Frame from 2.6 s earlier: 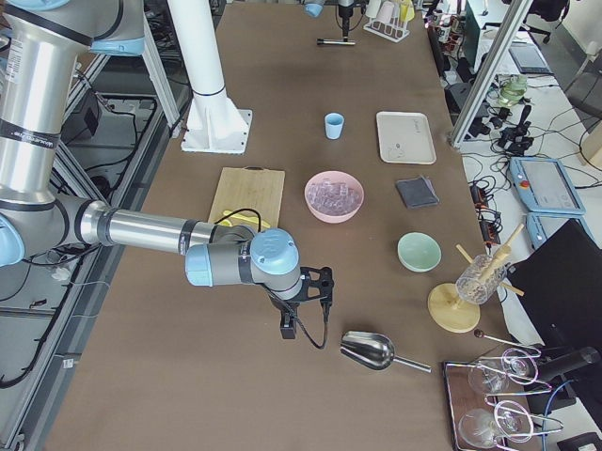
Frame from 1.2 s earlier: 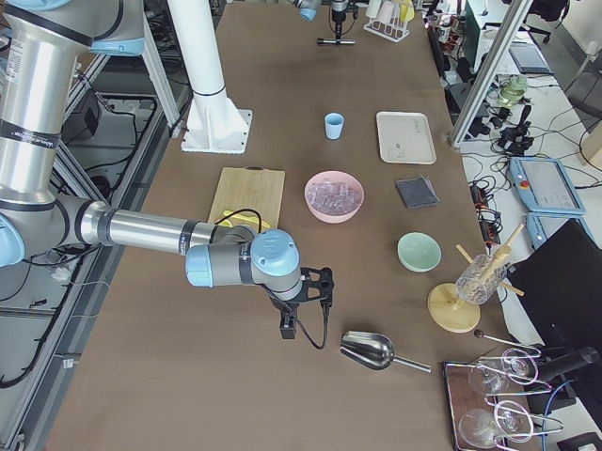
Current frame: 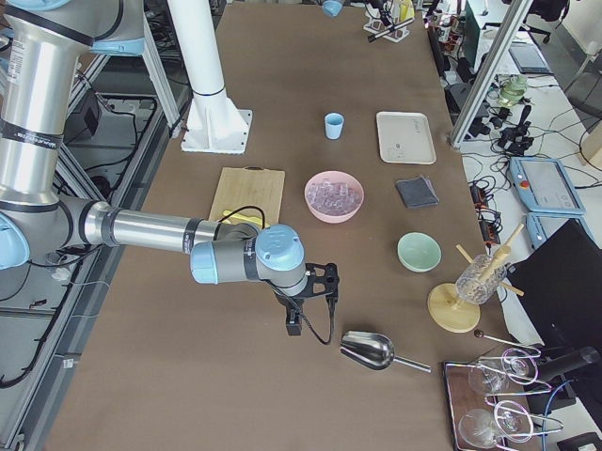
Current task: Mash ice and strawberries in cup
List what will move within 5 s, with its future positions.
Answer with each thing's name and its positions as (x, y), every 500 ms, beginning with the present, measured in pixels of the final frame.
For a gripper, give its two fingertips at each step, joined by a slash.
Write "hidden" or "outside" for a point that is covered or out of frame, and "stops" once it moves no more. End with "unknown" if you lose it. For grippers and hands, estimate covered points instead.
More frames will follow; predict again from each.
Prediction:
metal muddler with black tip: (390, 30) (379, 47) (367, 64) (356, 81) (351, 88) (346, 96) (345, 100) (346, 101) (348, 102) (351, 82) (354, 58)
robot's left gripper: (392, 28)/(391, 31) (393, 49)/(392, 52) (379, 62)/(379, 66) (358, 77)/(357, 81) (350, 89)/(350, 93) (345, 97)/(345, 101) (349, 92)/(349, 96) (351, 92)/(351, 96) (349, 95)/(349, 100) (363, 72)/(363, 75) (370, 52)/(371, 53)

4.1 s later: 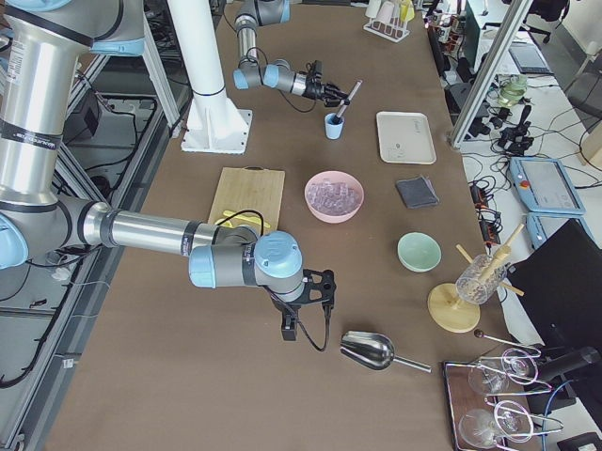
metal muddler with black tip: (348, 102) (351, 78) (355, 53) (355, 36) (344, 37) (338, 38) stops
robot's left gripper: (349, 93)/(349, 97) (367, 70)/(367, 72) (369, 46)/(369, 48) (353, 35)/(353, 37) (342, 36)/(342, 38) (338, 36)/(337, 40) (345, 20)/(344, 27) outside outside stops

